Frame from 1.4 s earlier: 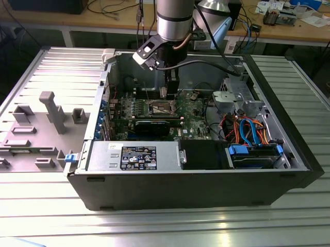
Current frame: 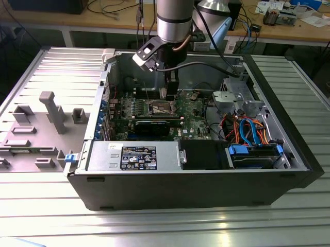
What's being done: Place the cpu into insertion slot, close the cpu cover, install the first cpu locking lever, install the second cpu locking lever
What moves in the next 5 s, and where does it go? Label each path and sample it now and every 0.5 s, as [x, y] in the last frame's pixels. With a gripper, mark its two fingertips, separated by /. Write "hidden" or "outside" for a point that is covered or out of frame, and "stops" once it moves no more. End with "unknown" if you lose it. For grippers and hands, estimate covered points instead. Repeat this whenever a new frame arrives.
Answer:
silver square CPU: [168, 93] [167, 94] [166, 94] [166, 94] [165, 95] [164, 96] [163, 96] stops
gripper: [170, 100]/[168, 90] [169, 101]/[168, 90] [169, 101]/[167, 91] [168, 101]/[167, 91] [165, 103]/[164, 92] [165, 103]/[164, 93] stops

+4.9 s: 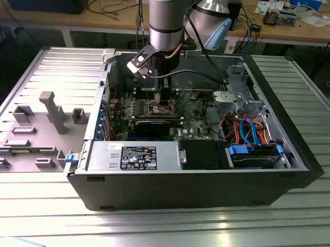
silver square CPU: [162, 98] [162, 99] [162, 99] [162, 100] [161, 100] [162, 102] [162, 103] [162, 104] stops
gripper: [164, 105]/[163, 95] [164, 105]/[163, 95] [164, 104]/[163, 95] [163, 105]/[162, 96] [163, 106]/[162, 97] [163, 108]/[162, 98] [163, 110]/[162, 100] [163, 111]/[162, 102] stops

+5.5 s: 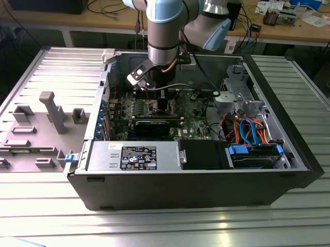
gripper: [161, 113]/[161, 104] [161, 113]/[161, 104] [162, 113]/[161, 104] [162, 114]/[161, 103] [162, 111]/[161, 100] [162, 110]/[162, 99] [162, 106]/[162, 102] [162, 103]/[162, 103] [162, 101]/[162, 101] [162, 98]/[162, 98] [163, 96]/[163, 96]

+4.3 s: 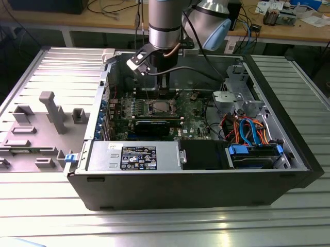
gripper: [162, 99]/[162, 99] [163, 97]/[163, 97] [163, 94]/[163, 94] [163, 92]/[163, 92] [163, 92]/[163, 91] [163, 92]/[163, 92] [167, 94]/[167, 94] [178, 94]/[178, 94] [187, 95]/[187, 94] [192, 95]/[192, 95] [195, 97]/[195, 96]

